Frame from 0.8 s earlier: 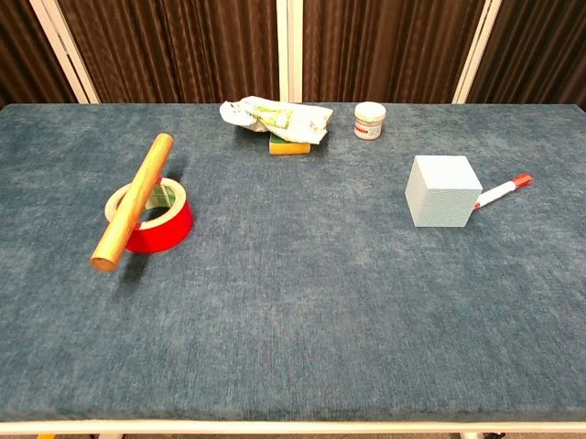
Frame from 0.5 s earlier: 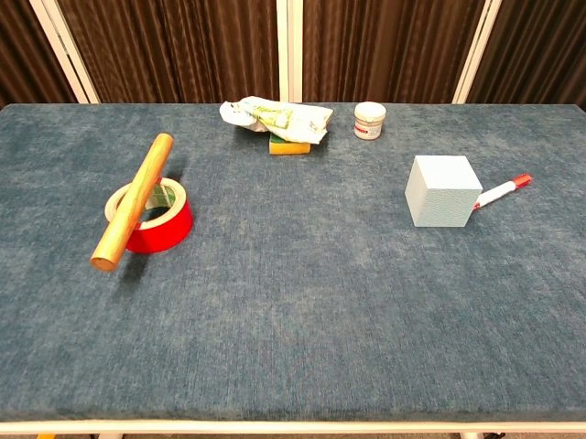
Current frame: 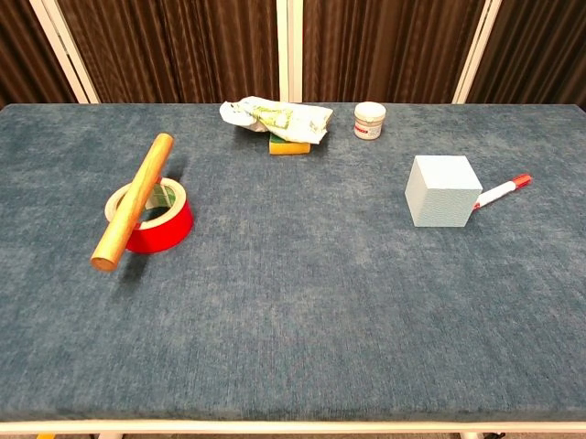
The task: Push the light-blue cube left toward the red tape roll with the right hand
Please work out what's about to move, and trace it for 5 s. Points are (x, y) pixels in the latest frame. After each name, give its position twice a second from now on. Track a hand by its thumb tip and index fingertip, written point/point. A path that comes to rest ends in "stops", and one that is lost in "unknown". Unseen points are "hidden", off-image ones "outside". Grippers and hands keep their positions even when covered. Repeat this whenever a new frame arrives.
light-blue cube: (442, 190) (442, 190) (442, 190) (442, 190) (442, 190) (442, 190) (439, 190) (387, 194) (325, 203) (307, 207) (266, 210)
white marker with red cap: (498, 193) (498, 193) (498, 193) (499, 193) (501, 197) (504, 191) (510, 183) (455, 185) (400, 191) (383, 194) (341, 195)
right robot hand: outside (584, 155)/(571, 118) (533, 186)/(507, 156) (515, 201)/(496, 178) (513, 206)/(503, 190) (514, 198)/(505, 186) (520, 190)/(511, 178) (469, 192)/(460, 180) (417, 197)/(408, 185) (401, 200)/(392, 187) (358, 200)/(349, 188)

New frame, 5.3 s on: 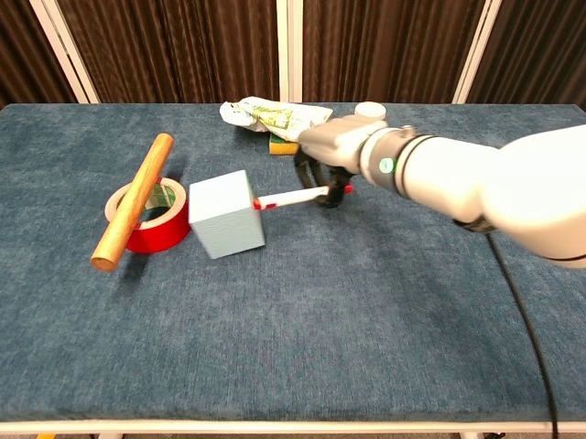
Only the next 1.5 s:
white marker with red cap: (303, 196) (345, 185) (456, 186) (452, 205)
right robot hand: (319, 200)/(309, 187) (362, 189)/(351, 177) (484, 187)/(466, 167) (517, 198)/(475, 142)

